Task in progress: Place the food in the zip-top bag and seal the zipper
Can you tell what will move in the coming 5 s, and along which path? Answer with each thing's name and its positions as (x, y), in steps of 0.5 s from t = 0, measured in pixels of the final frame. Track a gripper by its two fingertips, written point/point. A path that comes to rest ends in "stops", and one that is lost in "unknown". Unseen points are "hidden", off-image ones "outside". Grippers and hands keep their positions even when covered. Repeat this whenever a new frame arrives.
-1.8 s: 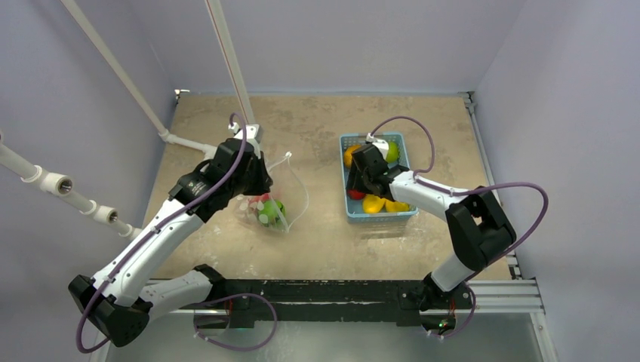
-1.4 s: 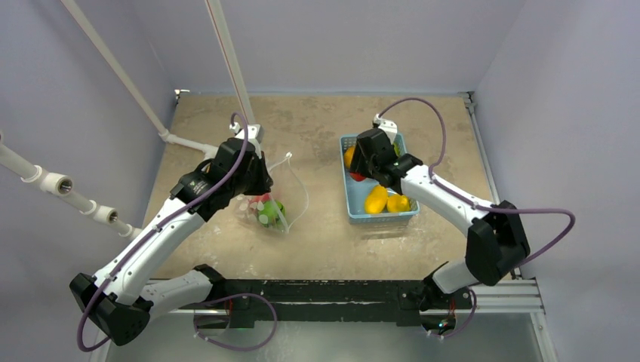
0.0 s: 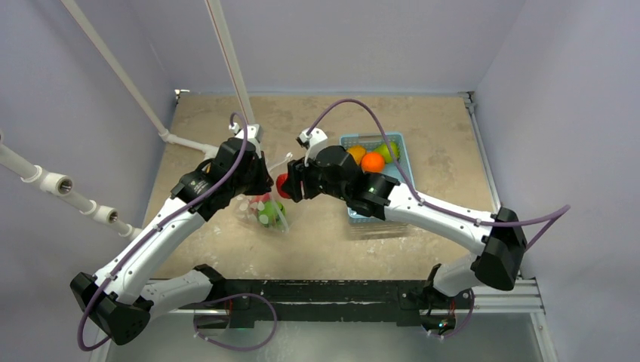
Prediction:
red apple: (287, 185) (284, 190) (284, 197) (286, 201) stops
round orange: (372, 163) (372, 163) (372, 163) (372, 163) (372, 163) (372, 163) (372, 163) (372, 163) (372, 163) (372, 160) (365, 147)
robot's right gripper: (282, 186)/(297, 178) (275, 186)/(290, 178) (270, 189)/(293, 178) (282, 173)/(308, 165) (325, 150)/(352, 150) (353, 148)/(380, 154) (360, 155)/(387, 161) (361, 156)/(386, 163) (363, 159)/(385, 166) (367, 155)/(382, 160) (360, 141)/(375, 144)

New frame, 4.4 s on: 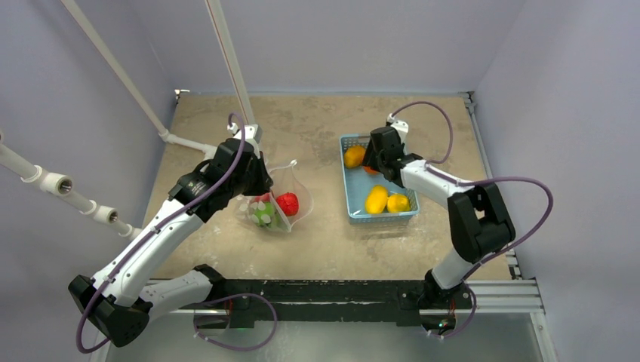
round orange: (373, 162) (369, 145) (335, 162) (301, 180) (285, 187) (283, 185) (281, 189) (277, 191) (279, 191) (279, 191) (284, 186)
robot's right gripper: (367, 158)/(381, 163) (363, 143)/(378, 146) (318, 158)/(333, 153) (289, 185)/(302, 175) (279, 193)/(292, 183) (271, 187)/(290, 178) (271, 179)/(296, 169) (285, 179)/(307, 171) (297, 201)/(317, 196) (299, 206)/(308, 204) (302, 195)/(302, 195)

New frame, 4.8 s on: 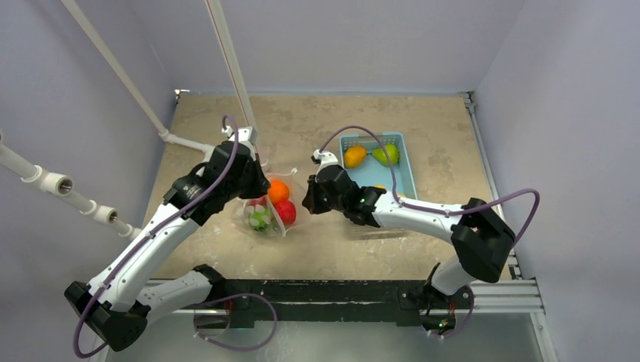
clear zip-top bag with white dots: (274, 203) (283, 183) (287, 179) (304, 190) (288, 166) (299, 189) (297, 179) (299, 182) (286, 199) stops
red apple: (284, 212) (284, 195) (281, 190) (288, 189) (274, 158) (285, 193) (284, 172) (287, 175) (271, 197) (273, 198) (279, 194)
round orange: (277, 192) (297, 174) (303, 176) (316, 186) (295, 170) (312, 187) (305, 180) (307, 184) (291, 207) (285, 217) (289, 213)
round green fruit: (260, 218) (298, 202) (299, 201) (303, 202) (278, 193) (303, 212) (298, 205) (301, 210) (281, 232) (266, 233) (269, 231)
red round fruit: (257, 201) hidden (291, 174) (299, 186) (268, 171) (294, 184) (285, 185) (287, 192) (267, 211) (259, 211) (264, 208)
robot's left gripper: (269, 184)/(269, 184) (255, 185)/(255, 185) (259, 183)/(259, 183) (281, 194)/(281, 194) (266, 150)/(266, 150) (272, 190)/(272, 190) (271, 171)/(271, 171) (271, 176)/(271, 176) stops
robot's right gripper: (303, 203)/(303, 203) (299, 165)/(299, 165) (309, 153)/(309, 153) (326, 172)/(326, 172) (322, 135)/(322, 135) (320, 158)/(320, 158) (323, 144)/(323, 144) (321, 146)/(321, 146) (320, 145)/(329, 143) (336, 133)/(355, 133) (345, 148)/(370, 153)

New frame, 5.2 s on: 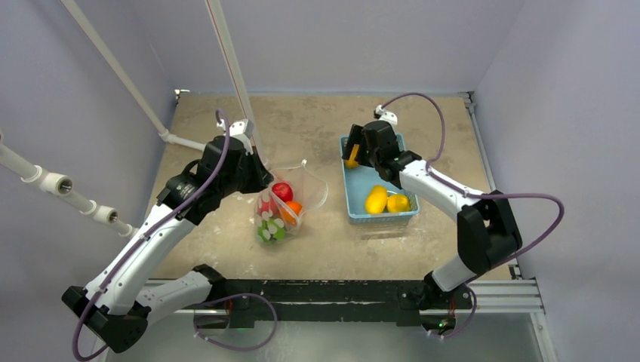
golden-orange oval fruit: (355, 156) (355, 156) (357, 155) (359, 153) (361, 150) (360, 150) (361, 152) (361, 151) (363, 144) (363, 136) (346, 137)
robot's right gripper: (345, 149)/(369, 156) (349, 150)/(371, 159) (349, 155)/(370, 164) (351, 154)/(367, 162) (360, 149)/(362, 150) (352, 142)/(372, 153) (353, 142)/(371, 155) (354, 143)/(368, 155) (359, 140)/(370, 149) (362, 131)/(375, 136) (336, 136)/(350, 133)

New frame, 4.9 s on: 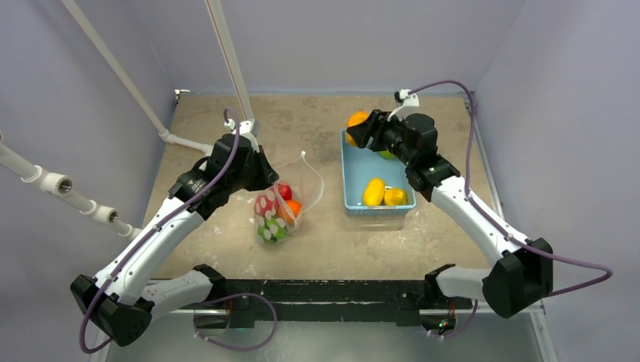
golden-orange oval fruit: (358, 129) (314, 158) (293, 178) (288, 200) (280, 215) (282, 220) stops
yellow mango: (374, 193) (374, 193) hidden hidden hidden hidden (374, 193) (374, 193) (374, 193) (372, 187) (369, 171)
robot's right gripper: (348, 129)/(363, 129) (307, 163)/(321, 155) (287, 183)/(301, 174) (276, 198)/(295, 185) (278, 190)/(303, 176) (312, 164)/(339, 162) (344, 168)/(371, 174) (359, 186)/(383, 194) (362, 192)/(383, 199) (364, 190)/(378, 195) (362, 168)/(377, 173)

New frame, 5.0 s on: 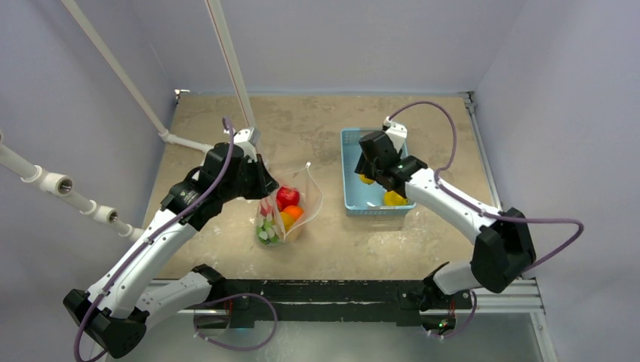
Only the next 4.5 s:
yellow mango: (369, 170) (356, 134) (314, 160) (296, 183) (295, 188) (294, 192) (291, 197) (290, 198) stops
robot's right gripper: (362, 165)/(377, 170) (351, 137)/(367, 137) (311, 172)/(323, 163) (299, 195)/(311, 184) (298, 207)/(310, 197) (288, 198)/(306, 189) (292, 182)/(316, 175) (332, 169)/(356, 173) (364, 172)/(387, 182) (377, 179)/(398, 189)

